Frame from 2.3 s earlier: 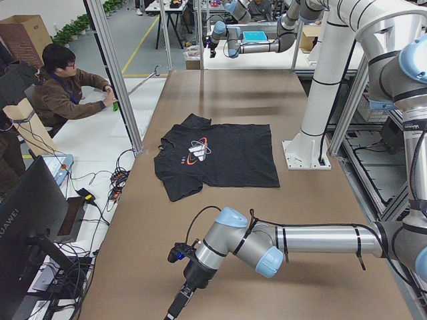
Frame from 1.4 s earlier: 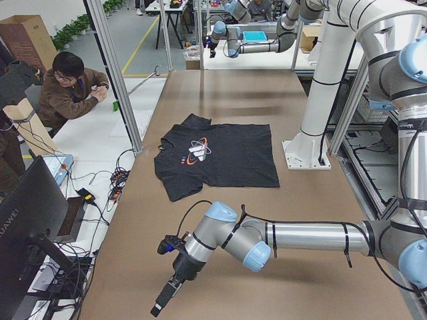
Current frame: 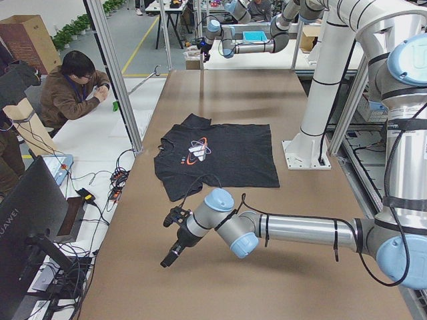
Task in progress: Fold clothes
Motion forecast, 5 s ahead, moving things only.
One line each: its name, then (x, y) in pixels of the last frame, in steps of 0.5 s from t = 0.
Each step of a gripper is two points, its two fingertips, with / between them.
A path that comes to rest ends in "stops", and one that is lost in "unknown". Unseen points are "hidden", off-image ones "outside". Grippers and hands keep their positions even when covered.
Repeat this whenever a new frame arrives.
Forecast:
left gripper: (165, 267)/(161, 264) (170, 219)/(167, 216) (173, 193)/(170, 190) (172, 190)/(169, 187) (170, 190)/(167, 187) stops
right gripper: (204, 62)/(207, 62) (199, 71)/(201, 71) (194, 83)/(196, 84) (191, 94)/(193, 95) (191, 103)/(193, 104) (191, 111)/(193, 113) (192, 113)/(194, 114) (193, 114)/(195, 115) (192, 113)/(194, 114) stops

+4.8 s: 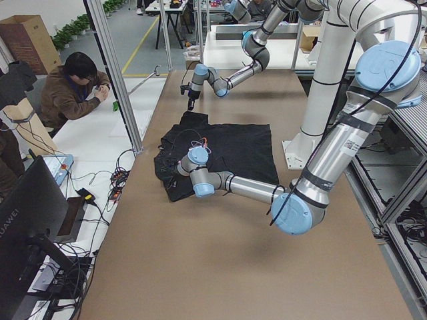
left gripper: (168, 190)/(165, 187) (167, 192)/(165, 190) (167, 194)/(164, 192) (167, 195)/(164, 193) (170, 198)/(168, 195) (176, 202)/(173, 199) (178, 201)/(175, 199) (179, 200)/(176, 198) (178, 196)/(176, 195) (176, 180)/(175, 178) (179, 167)/(177, 166)
right gripper: (189, 111)/(190, 111) (190, 119)/(191, 120) (191, 127)/(192, 128) (188, 129)/(190, 130) (186, 127)/(188, 128) (184, 125)/(186, 126) (184, 123)/(186, 124) stops

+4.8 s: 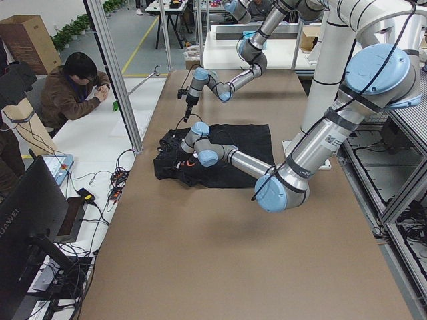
left gripper: (175, 170)/(174, 169) (182, 164)/(181, 163) (183, 163)/(182, 161) (183, 162)/(182, 160) (184, 162)/(181, 160) (184, 163)/(180, 161) (184, 164)/(179, 161) (184, 163)/(180, 161) (185, 162)/(181, 160) (185, 161)/(181, 158) (185, 159)/(181, 157)

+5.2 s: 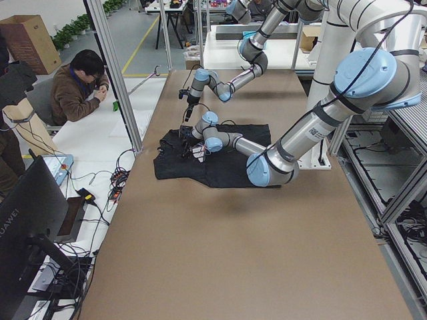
left gripper: (185, 158)/(181, 156) (197, 164)/(193, 162) (210, 170)/(207, 167) (229, 180)/(226, 176) (238, 187)/(235, 184) (257, 183)/(254, 180) (272, 181)/(269, 178) (277, 185)/(273, 182) (279, 188)/(276, 185) stops
right gripper: (185, 121)/(187, 121) (200, 114)/(202, 115) (214, 108)/(217, 109) (227, 104)/(230, 104) (235, 105)/(238, 105) (243, 103)/(246, 103) (250, 103)/(254, 103) (258, 112)/(261, 112) (263, 119)/(266, 119) (264, 122)/(267, 122) (264, 124)/(268, 124)

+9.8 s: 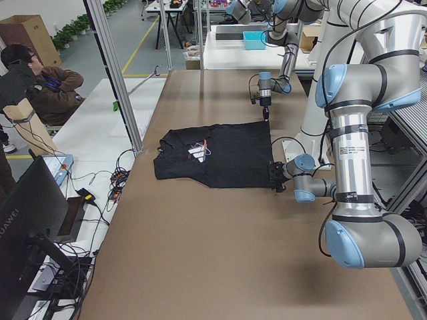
black printed T-shirt: (218, 155) (218, 154) (218, 154) (218, 154) (224, 152) (231, 149) (235, 149) (238, 148) (231, 148) (224, 149) (218, 148)
left gripper: (278, 192)/(276, 189) (279, 190)/(277, 187) (280, 187)/(278, 185) (281, 185)/(279, 183) (284, 172)/(282, 170) (287, 158)/(286, 156) (283, 158)/(282, 156) (279, 159)/(277, 157) (260, 157)/(259, 155) (242, 156)/(241, 154) (227, 156)/(226, 154)
right gripper: (266, 121)/(267, 121) (265, 120)/(267, 120) (265, 120)/(266, 120) (265, 120)/(266, 120) (270, 113)/(271, 113) (276, 105)/(277, 105) (271, 100)/(272, 100) (265, 95)/(266, 95) (249, 94)/(250, 94) (233, 93)/(234, 93) (219, 94)/(221, 94)

